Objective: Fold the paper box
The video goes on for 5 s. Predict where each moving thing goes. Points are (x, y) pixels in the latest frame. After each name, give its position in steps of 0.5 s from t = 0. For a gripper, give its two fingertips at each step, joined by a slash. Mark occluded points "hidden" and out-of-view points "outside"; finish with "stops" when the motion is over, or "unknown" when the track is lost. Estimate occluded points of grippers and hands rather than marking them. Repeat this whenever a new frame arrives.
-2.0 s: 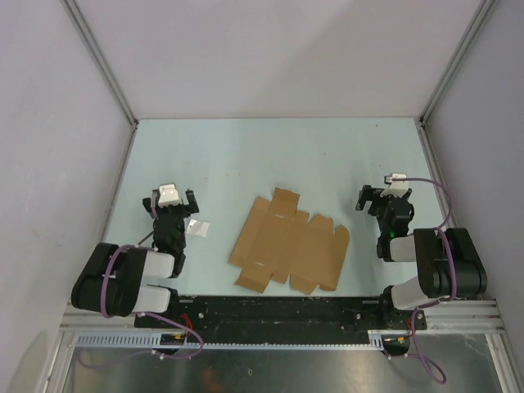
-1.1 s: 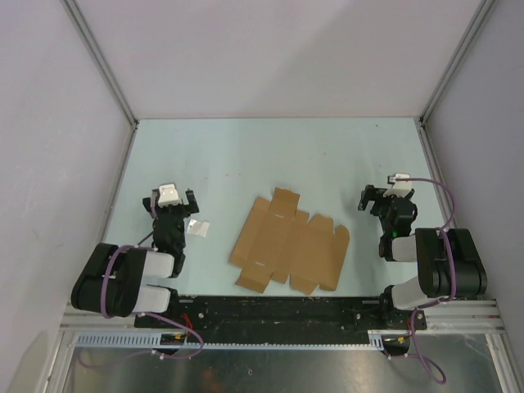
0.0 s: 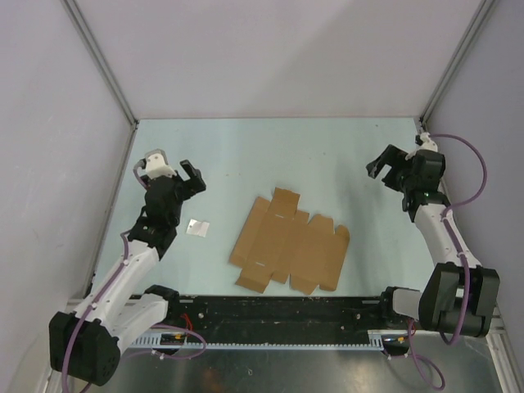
brown cardboard box blank: (289, 244) (289, 244) (289, 244) (289, 244) (289, 244) (289, 244) (282, 243) (277, 234) (274, 219) (271, 219) (269, 221)
robot's left gripper: (171, 180)/(197, 171) (209, 201)/(233, 197) (217, 213)/(240, 212) (218, 216)/(241, 215) (218, 217)/(241, 215) (218, 219)/(241, 218) (219, 220)/(241, 219) (219, 222)/(242, 221) (217, 218)/(241, 215) stops
robot's right gripper: (368, 166)/(390, 177) (317, 182)/(338, 180) (295, 176)/(309, 168) (283, 185)/(295, 171) (282, 200)/(289, 189) (285, 198)/(288, 194) (287, 198)/(287, 198) (302, 188)/(302, 188) (315, 187)/(315, 187) (303, 193)/(310, 191) (295, 194)/(304, 192)

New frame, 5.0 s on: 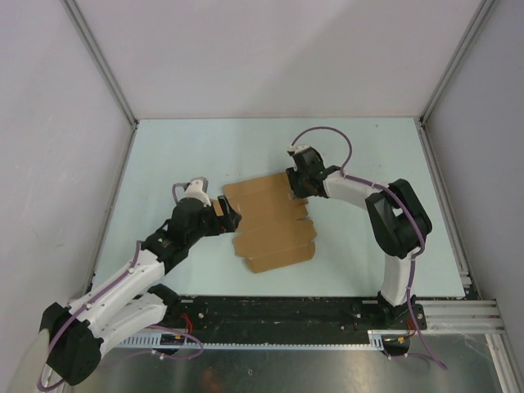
robot's left gripper: (216, 219)/(239, 216) (215, 220)/(239, 217) (223, 215)/(244, 214) (245, 209)/(253, 209) (249, 210)/(255, 210) stops
robot's right gripper: (294, 194)/(303, 192) (291, 196)/(299, 194) (311, 178)/(321, 179) (309, 185)/(317, 186) (307, 188)/(318, 191) (303, 187)/(313, 191) (298, 187)/(307, 191) (292, 190)/(301, 194) (287, 194)/(296, 198) (285, 192)/(297, 196) (287, 190)/(294, 193)

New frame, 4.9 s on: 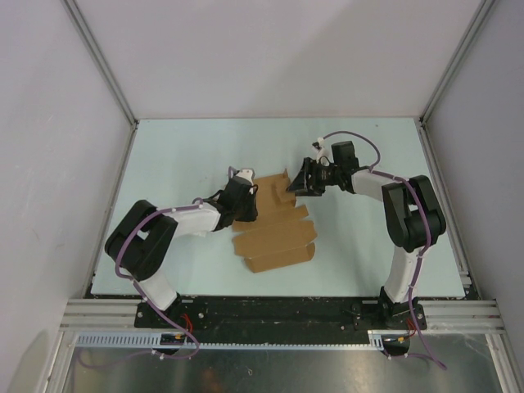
robot's right gripper: (287, 191)/(295, 194) (285, 190)/(289, 191) (292, 180)/(296, 182) (321, 183)/(322, 184) (309, 191)/(311, 192) (298, 194)/(299, 195) (291, 195)/(292, 195) (286, 194)/(287, 195) (281, 196)/(282, 196) stops

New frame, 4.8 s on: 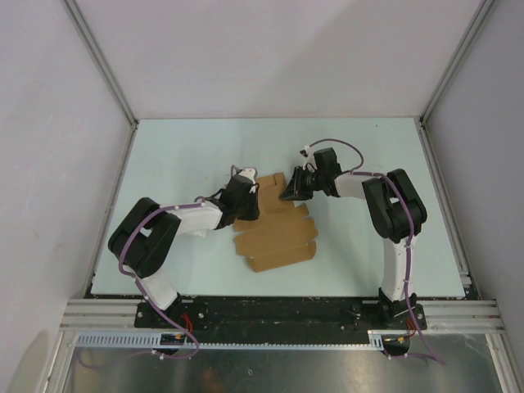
robot's right gripper: (281, 198)/(282, 198) (292, 176)/(294, 177) (294, 155)/(296, 156) (287, 169)/(288, 169) (280, 172)/(281, 172) (279, 176)/(280, 177) (282, 175)/(284, 175) (326, 180)/(328, 181) (316, 202)/(317, 202) (310, 211)/(312, 211) (300, 211)/(301, 211)

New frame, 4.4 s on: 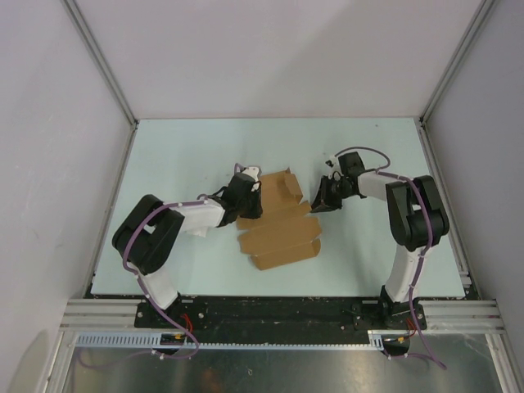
robot's left gripper: (259, 211)/(262, 212) (259, 211)/(262, 212) (259, 211)/(262, 212) (259, 211)/(262, 212) (259, 211)/(262, 212) (258, 213)/(261, 213) (244, 195)/(256, 196) (199, 209)/(211, 204) (191, 215)/(204, 209) (189, 219)/(201, 212) (199, 220)/(211, 214)
robot's right gripper: (310, 210)/(311, 211) (302, 211)/(303, 211) (296, 211)/(297, 211) (292, 214)/(293, 214) (291, 215)/(292, 215) (298, 193)/(307, 193) (283, 198)/(289, 197) (282, 202)/(282, 202) (287, 201)/(287, 201) stops

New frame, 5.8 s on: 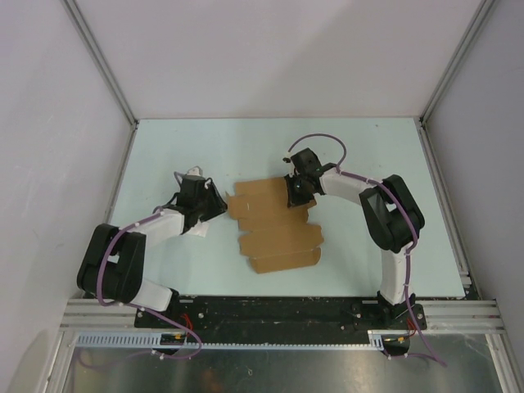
robot's left gripper: (216, 212)/(227, 207) (221, 209)/(231, 204) (230, 205)/(240, 201) (233, 205)/(243, 201) (234, 205)/(246, 201) (237, 206)/(248, 202) (241, 205)/(246, 204) (238, 206)/(249, 203) (234, 206)/(255, 200) (243, 200)/(264, 195) (254, 201)/(275, 197)

